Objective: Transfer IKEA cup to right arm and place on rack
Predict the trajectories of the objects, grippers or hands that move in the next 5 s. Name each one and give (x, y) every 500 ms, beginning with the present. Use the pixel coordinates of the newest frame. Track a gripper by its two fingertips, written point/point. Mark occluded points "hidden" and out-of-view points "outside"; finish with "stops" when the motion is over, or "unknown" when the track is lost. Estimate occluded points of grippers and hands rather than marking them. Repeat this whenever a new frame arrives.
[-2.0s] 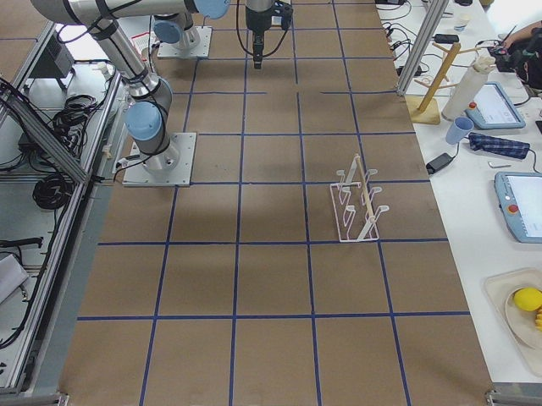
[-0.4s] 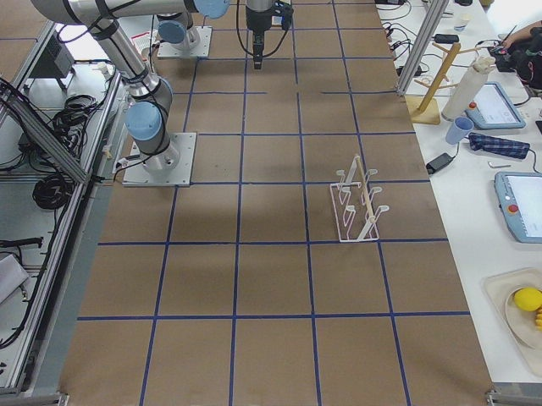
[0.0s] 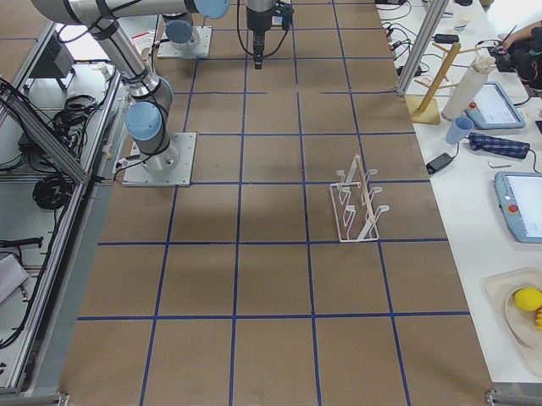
robot's right gripper: (260, 52)/(259, 69) (264, 51)/(263, 68) (271, 52)/(270, 70) (270, 52)/(269, 69) (269, 52)/(268, 69) (270, 53)/(269, 70) (269, 53)/(268, 70) (269, 53)/(268, 70) (268, 54)/(266, 71) (267, 52)/(265, 69) (272, 39)/(270, 59)

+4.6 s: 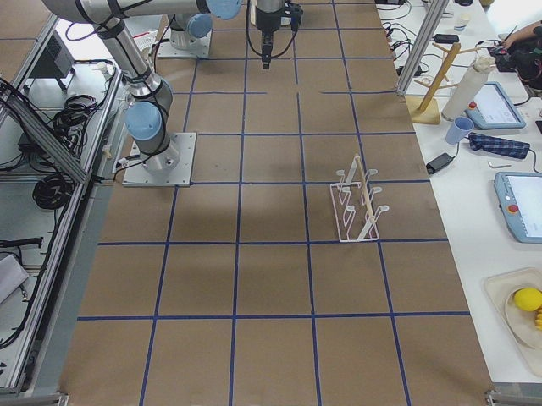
robot's right gripper: (267, 51)/(266, 69) (275, 29)/(273, 52) outside/(285, 18) outside/(292, 9) outside/(293, 8) outside outside outside outside outside outside

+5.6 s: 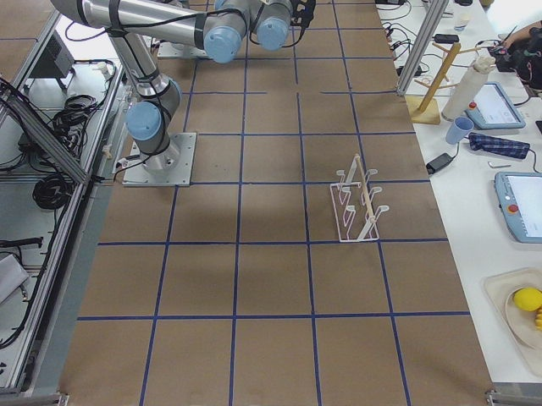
yellow plastic cup: hidden hidden hidden (282, 61) (292, 100) (305, 122) (319, 141) (333, 159) (334, 164) (335, 170) (335, 174)
robot's left gripper: outside (280, 1)/outside (278, 12)/(271, 2) (281, 3)/(277, 6) outside outside outside outside stops
robot's right gripper: outside outside/(299, 1) (303, 10)/(298, 30) (289, 46)/(290, 64) (295, 82)/(301, 97) (315, 112)/(323, 124) (331, 134)/(340, 147) (338, 145)/(347, 157) (340, 150)/(349, 162) (342, 156)/(350, 168) (341, 162)/(349, 175)

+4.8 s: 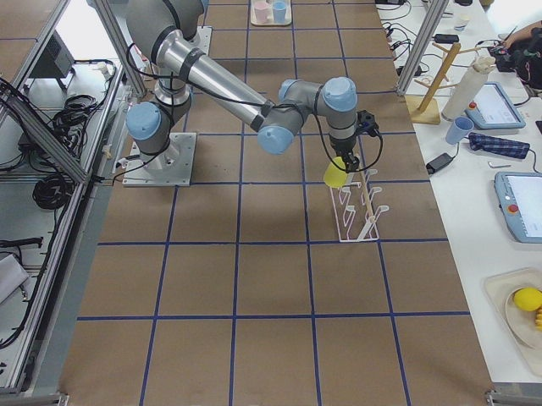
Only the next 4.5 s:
robot's right gripper: (341, 159)/(349, 172) (341, 164)/(349, 177) (340, 165)/(348, 179) (336, 154)/(347, 174) (308, 118)/(314, 140) (284, 80)/(285, 101) (274, 63)/(272, 82) (272, 59)/(271, 76) (268, 60)/(269, 77) (274, 61)/(274, 77)

